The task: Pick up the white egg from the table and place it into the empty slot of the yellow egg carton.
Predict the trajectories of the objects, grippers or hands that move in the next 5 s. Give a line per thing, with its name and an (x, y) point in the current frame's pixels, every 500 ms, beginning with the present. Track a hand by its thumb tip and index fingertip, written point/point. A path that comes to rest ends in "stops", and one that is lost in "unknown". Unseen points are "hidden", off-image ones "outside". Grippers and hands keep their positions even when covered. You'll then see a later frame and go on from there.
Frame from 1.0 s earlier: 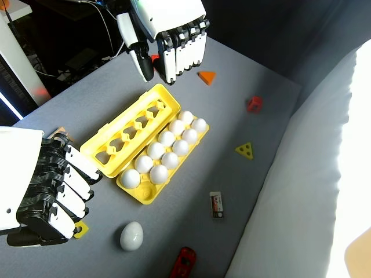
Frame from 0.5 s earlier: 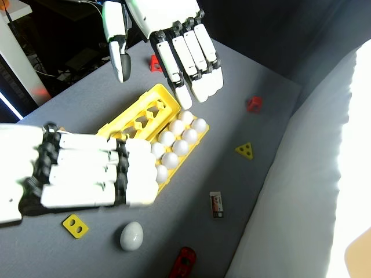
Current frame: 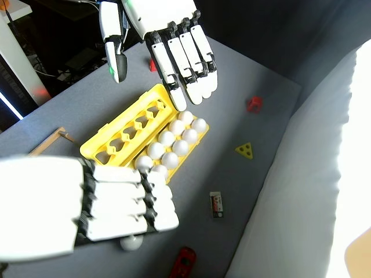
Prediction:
left robot hand: (116, 180)/(165, 178) (122, 174)/(170, 184) (125, 203)/(179, 203) (128, 223)/(182, 222) (128, 223)/(175, 222) (126, 226)/(172, 225) (125, 228)/(172, 226) (124, 229)/(172, 227) (123, 231)/(169, 228) (123, 232)/(162, 229) (126, 226)/(161, 223)
right robot hand: (119, 82)/(182, 110) (118, 83)/(180, 111) (118, 83)/(181, 112) (119, 83)/(179, 111) (115, 83)/(173, 112) (117, 83)/(176, 111) stops

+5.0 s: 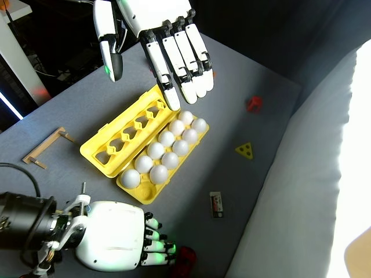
left robot hand: (125, 231)/(160, 226) (134, 192)/(169, 191) (136, 171)/(174, 175) (137, 171)/(176, 180) (138, 170)/(177, 181) (139, 168)/(176, 177) (140, 167)/(176, 175) (141, 166)/(176, 173) (140, 163)/(176, 172) (139, 158)/(178, 170) (140, 162)/(184, 175)

